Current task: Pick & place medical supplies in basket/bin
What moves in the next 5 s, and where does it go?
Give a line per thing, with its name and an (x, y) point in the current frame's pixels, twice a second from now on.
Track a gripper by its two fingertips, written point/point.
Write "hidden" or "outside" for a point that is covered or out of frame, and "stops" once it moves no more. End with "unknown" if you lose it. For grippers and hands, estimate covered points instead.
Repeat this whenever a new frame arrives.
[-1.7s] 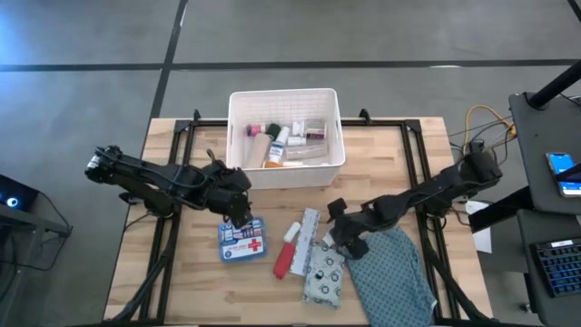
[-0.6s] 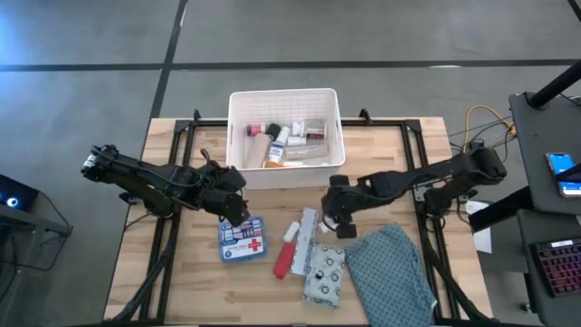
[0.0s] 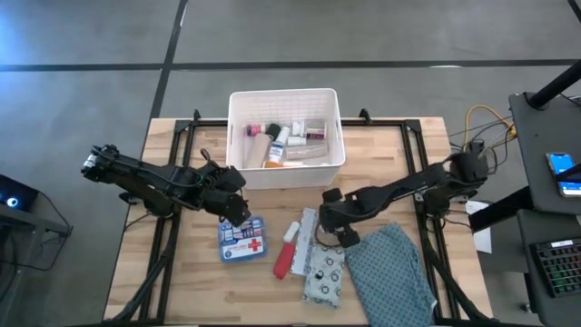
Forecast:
small white pill bottle with blue label: hidden hidden hidden hidden (311, 195) (310, 195) hidden hidden hidden (297, 160) (298, 160)
robot's left gripper: (237, 183)/(248, 199) (237, 184)/(248, 199) (237, 183)/(248, 199) (236, 182)/(248, 198) (240, 191)/(251, 206) (232, 199)/(241, 216) (224, 203)/(231, 221) (223, 204)/(230, 222) (234, 207)/(242, 224) (256, 207)/(267, 220) (271, 223)/(284, 234)
robot's right gripper: (334, 233)/(326, 212) (334, 229)/(330, 216) (325, 212)/(323, 195) (316, 132)/(326, 116) (335, 195)/(346, 180) (309, 202)/(325, 200) (302, 201)/(318, 199) (300, 199)/(310, 197) (300, 139)/(316, 134) (314, 135)/(332, 122) (332, 138)/(349, 122)

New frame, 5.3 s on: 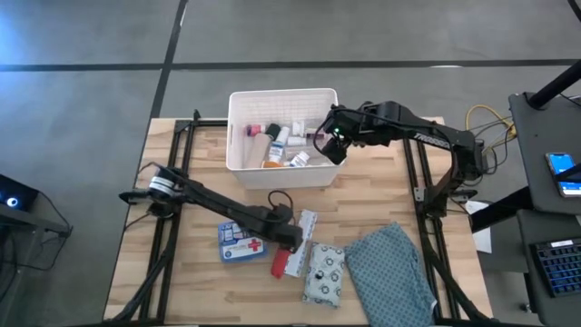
small plain white bottle: hidden hidden hidden (275, 114) (277, 128) (279, 136) stops
red oblong case: (281, 260) (281, 260) (281, 260) (281, 260) (281, 260) (281, 260) (281, 260) (281, 260) (280, 260) (276, 257) (262, 240)
blue first aid kit: (242, 240) (242, 240) (242, 240) (242, 240) (242, 240) (242, 240) (242, 240) (242, 240) (242, 240) (241, 239) (231, 230)
robot's left gripper: (277, 226)/(290, 236) (281, 222)/(286, 226) (286, 174)/(288, 176) (264, 103)/(276, 113) (244, 156)/(254, 175) (227, 206)/(237, 222) (228, 215)/(238, 231) stops
robot's right gripper: (334, 141)/(350, 124) (334, 141)/(349, 125) (350, 120)/(370, 108) (345, 139)/(363, 126) (325, 213)/(325, 191) (321, 238)/(308, 220) (311, 230)/(297, 214) (315, 236)/(300, 220) (309, 238)/(295, 223) (309, 238)/(296, 223) (305, 229)/(302, 224)

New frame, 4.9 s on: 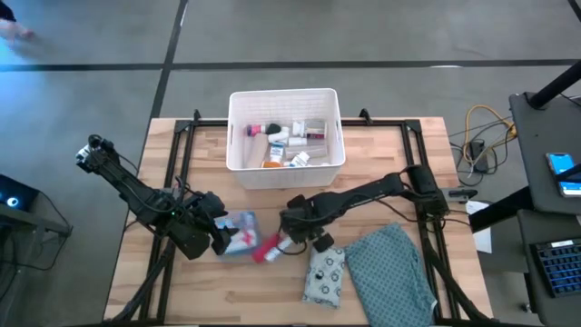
long white box: (290, 238) hidden (292, 117) (301, 127) (302, 139) stops
red oblong case: (267, 247) (244, 212) (242, 210) (242, 210) (245, 210) (254, 211) hidden (296, 211) (295, 136) (286, 146) (279, 153)
blue first aid kit: (236, 235) (209, 209) stops
robot's left gripper: (229, 214)/(239, 229) (229, 214)/(239, 229) (230, 215)/(240, 229) (225, 208)/(238, 220) (233, 204)/(247, 214) (239, 206)/(252, 217) (246, 213)/(251, 217) (292, 211)/(294, 215) (294, 139)/(296, 144) (272, 121)/(281, 139) (262, 168)/(269, 189)
robot's right gripper: (306, 231)/(302, 225) (284, 180)/(284, 173) (308, 125)/(313, 117) (304, 135)/(313, 117) (313, 125)/(327, 107) (318, 123)/(330, 107) (318, 124)/(330, 108) (318, 124)/(330, 108) (343, 126)/(355, 110) (363, 122)/(377, 108) (355, 173)/(363, 158)

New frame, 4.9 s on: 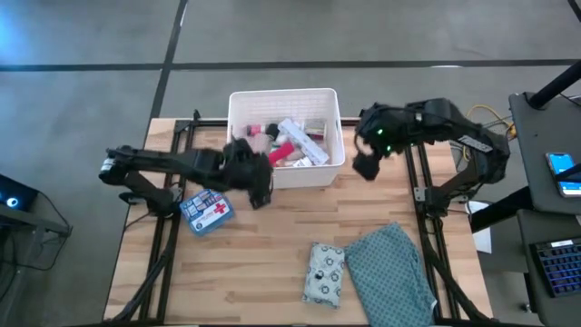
patterned pack of wipes: (324, 275) (324, 275) (324, 275) (324, 275) (320, 273) (320, 268) (322, 262) (325, 256) (316, 203) (305, 138) (283, 145)
robot's left gripper: (261, 158)/(270, 177) (258, 186)/(263, 207) (284, 219)/(284, 241) (297, 244)/(297, 264) (301, 264)/(303, 283) (298, 267)/(300, 286) (298, 262)/(301, 281) (292, 255)/(296, 274) (259, 226)/(266, 245) (205, 195)/(216, 210) (197, 197)/(210, 210)
robot's right gripper: (354, 158)/(363, 143) (355, 224)/(365, 211) (335, 271)/(350, 267) (333, 285)/(348, 284) (321, 279)/(335, 279) (309, 265)/(322, 261) (309, 261)/(323, 255) (315, 262)/(322, 258) (311, 208)/(317, 203) (302, 125)/(310, 123) (285, 105)/(300, 101)

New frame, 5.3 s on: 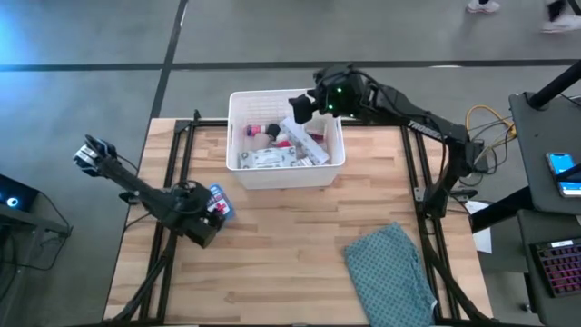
blue first aid kit: (207, 210) (221, 212) (247, 234) (248, 233) (262, 243) (263, 243) (263, 239) (259, 230) (256, 226) (254, 222) (268, 180)
robot's left gripper: (203, 200)/(217, 209) (213, 205)/(227, 207) (249, 218)/(262, 225) (221, 218)/(234, 226) (237, 237)/(248, 244) (233, 249)/(242, 257) (241, 251)/(250, 259) (245, 252)/(254, 261) (248, 253)/(256, 262) (247, 263)/(255, 272) (243, 254)/(252, 264)
robot's right gripper: (291, 100)/(307, 92) (292, 112)/(308, 104) (297, 142)/(312, 131) (311, 233)/(321, 216) (290, 256)/(305, 248) (281, 252)/(294, 252) (266, 240)/(280, 237) (256, 244)/(270, 238) (260, 231)/(271, 228) (264, 232)/(271, 228) (277, 217)/(283, 211)

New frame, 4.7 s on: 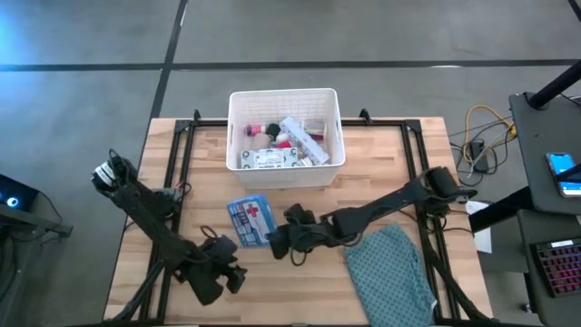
blue first aid kit: (252, 221) (279, 153) (304, 142) (311, 151) stops
robot's left gripper: (240, 261)/(249, 271) (248, 250)/(257, 261) (260, 236)/(269, 250) (267, 217)/(271, 237) (246, 171)/(243, 188) (217, 178)/(212, 193) (216, 175)/(212, 190) (220, 182)/(215, 192) (229, 191)/(226, 201) (232, 195)/(229, 205) (234, 197)/(232, 207)
robot's right gripper: (269, 233)/(275, 228) (292, 179)/(298, 175) (304, 135)/(315, 134) (331, 163)/(334, 147) (386, 246)/(368, 219) (382, 227)/(368, 204) (377, 205)/(368, 187) (364, 209)/(357, 197) (371, 200)/(365, 188) (374, 187)/(369, 176) (374, 188)/(368, 177)

